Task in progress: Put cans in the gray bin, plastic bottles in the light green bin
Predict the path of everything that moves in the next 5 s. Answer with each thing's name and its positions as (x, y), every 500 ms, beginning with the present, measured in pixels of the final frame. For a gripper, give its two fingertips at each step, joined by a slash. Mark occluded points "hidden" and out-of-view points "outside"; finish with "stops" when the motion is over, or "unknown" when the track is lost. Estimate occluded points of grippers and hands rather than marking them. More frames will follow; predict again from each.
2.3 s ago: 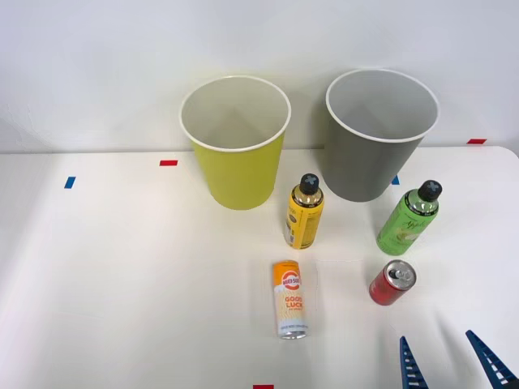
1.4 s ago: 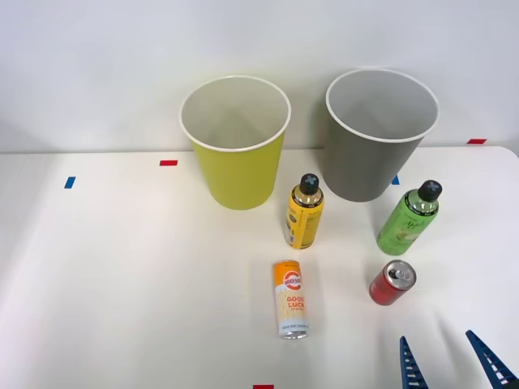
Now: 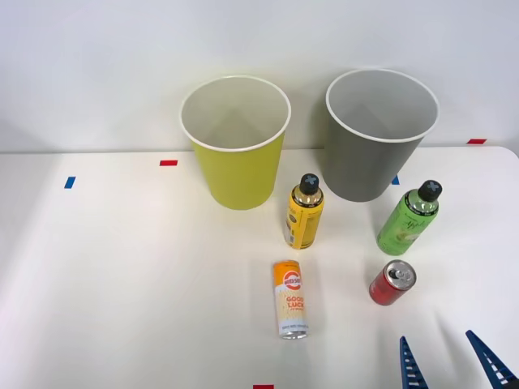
red soda can: (392, 283) (392, 283) (392, 283) (392, 283) (392, 283) (392, 284) (391, 286) (390, 287) (404, 275) (410, 234) (405, 170)
robot's right gripper: (406, 341)/(467, 335) (406, 341)/(467, 335) (401, 345)/(460, 339) (387, 322)/(444, 306) (364, 296)/(418, 284) (359, 274)/(411, 264) (371, 271)/(395, 266) (383, 272)/(385, 271) (397, 268)/(399, 267) (402, 221)/(406, 221) (397, 142)/(400, 142)

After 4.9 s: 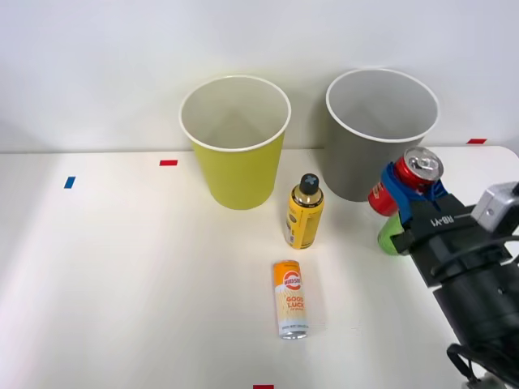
red soda can: (405, 182) (403, 138) (400, 94) (396, 59) (392, 60) hidden hidden hidden hidden hidden hidden
robot's right gripper: (398, 163)/(401, 162) (395, 93)/(398, 93) (393, 53)/(396, 53) (394, 44)/(397, 44) (373, 45)/(405, 45) (360, 51)/(415, 48) (379, 73)/(441, 70) (426, 144)/(485, 143) (449, 213)/(504, 221) (428, 254)/(479, 264) (438, 273)/(495, 278)

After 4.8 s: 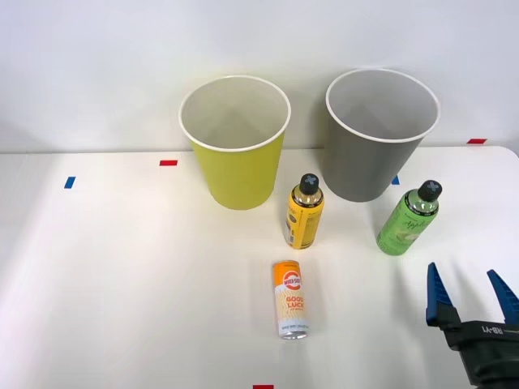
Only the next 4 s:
robot's right gripper: (435, 267)/(489, 274) (438, 275)/(497, 278) (429, 282)/(485, 286) (413, 296)/(470, 297) (407, 317)/(470, 312) (417, 350)/(484, 352) (413, 361)/(480, 365) stops

